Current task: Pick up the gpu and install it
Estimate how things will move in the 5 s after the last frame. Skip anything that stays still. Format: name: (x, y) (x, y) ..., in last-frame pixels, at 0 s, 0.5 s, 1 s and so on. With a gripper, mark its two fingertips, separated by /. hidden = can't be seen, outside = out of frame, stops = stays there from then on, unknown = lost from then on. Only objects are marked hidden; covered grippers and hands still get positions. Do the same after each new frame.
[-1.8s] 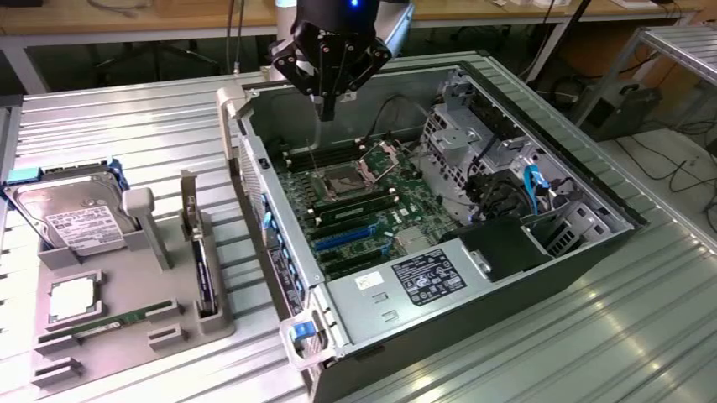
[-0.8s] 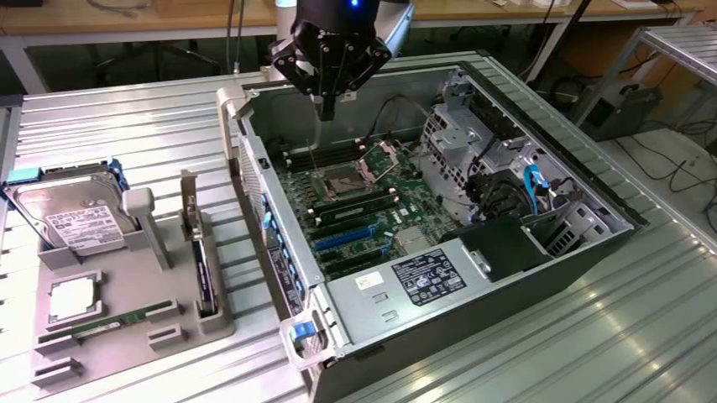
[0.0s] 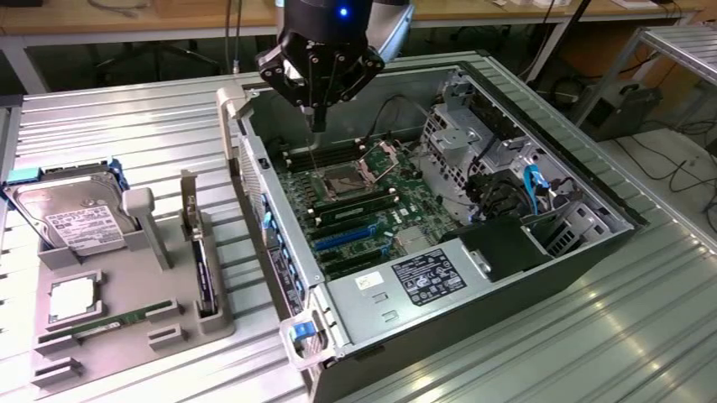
gripper: (317, 128)/(316, 128) (303, 136)/(302, 136) (283, 145)/(283, 145) (260, 155)/(259, 155) (228, 170)/(227, 170) (203, 182)/(203, 182) (183, 193)/(183, 193) (183, 194)/(182, 194) (183, 194)/(182, 194) (183, 194)/(182, 194) (190, 193)/(175, 196)

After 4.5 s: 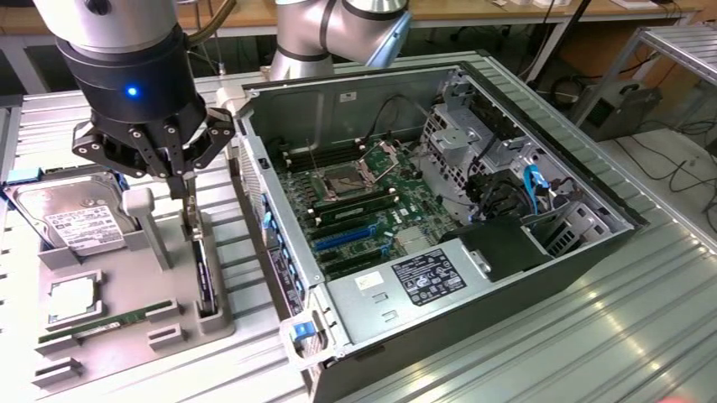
gripper: (183, 194)/(182, 194) (190, 193)/(175, 196) (200, 195)/(167, 201) (201, 203)/(168, 209) (205, 222)/(174, 229) (207, 228)/(176, 234) (208, 233)/(178, 239) (210, 240)/(181, 246) (212, 245)/(183, 251) (213, 250)/(185, 256) (213, 253)/(186, 258)

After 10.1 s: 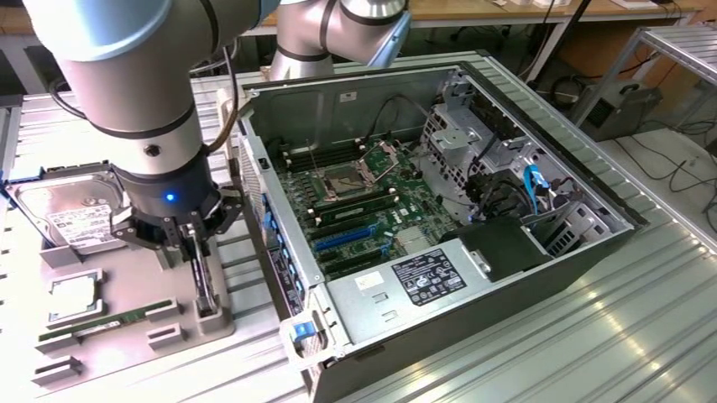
graphics card: (196, 251) (194, 240) (192, 228) (190, 214) (198, 200) (206, 186) (216, 172) (235, 160) (264, 147) (295, 137) (323, 138)
gripper: (205, 254)/(192, 258) (202, 242)/(187, 246) (200, 229)/(184, 233) (200, 216)/(184, 220) (202, 202)/(185, 205) (207, 186)/(190, 190) (222, 169)/(205, 173) (243, 152)/(225, 156) (270, 130)/(252, 133) (298, 123)/(281, 126) (322, 127)/(306, 129)

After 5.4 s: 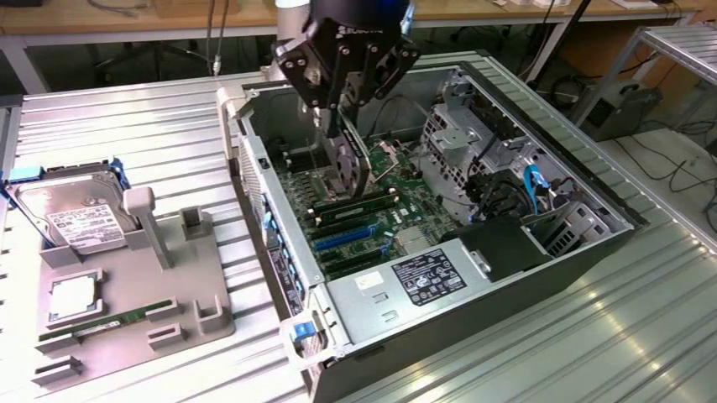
graphics card: (342, 139) (359, 139) (376, 141) (390, 141) (395, 141) (395, 141) (395, 142) (394, 142) stops
gripper: (342, 129)/(327, 132) (362, 131)/(348, 134) (380, 135)/(366, 137) (401, 138)/(388, 140) (404, 138)/(392, 141) (404, 138)/(392, 141) (404, 138)/(392, 141) (403, 138)/(391, 142) (401, 139)/(391, 144) stops

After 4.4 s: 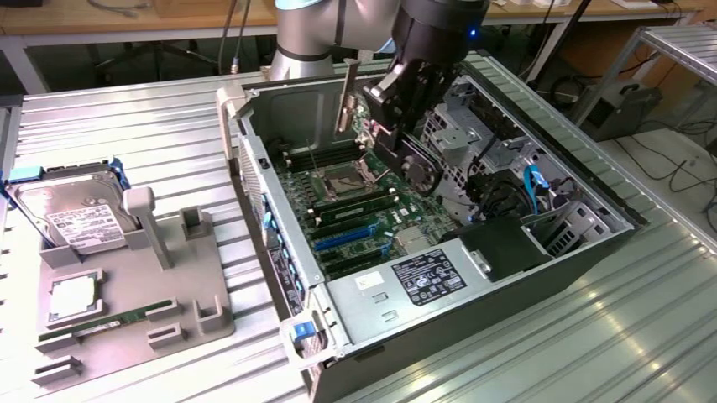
graphics card: (391, 143) (390, 145) (388, 146) (387, 148) (385, 150) (383, 153) (382, 156) (381, 158) (379, 160) stops
gripper: (401, 140)/(391, 145) (399, 142)/(391, 148) (398, 143)/(391, 150) (397, 145)/(391, 152) (395, 148)/(390, 156) (394, 151)/(390, 159) (392, 153)/(390, 161) (391, 155)/(390, 164) stops

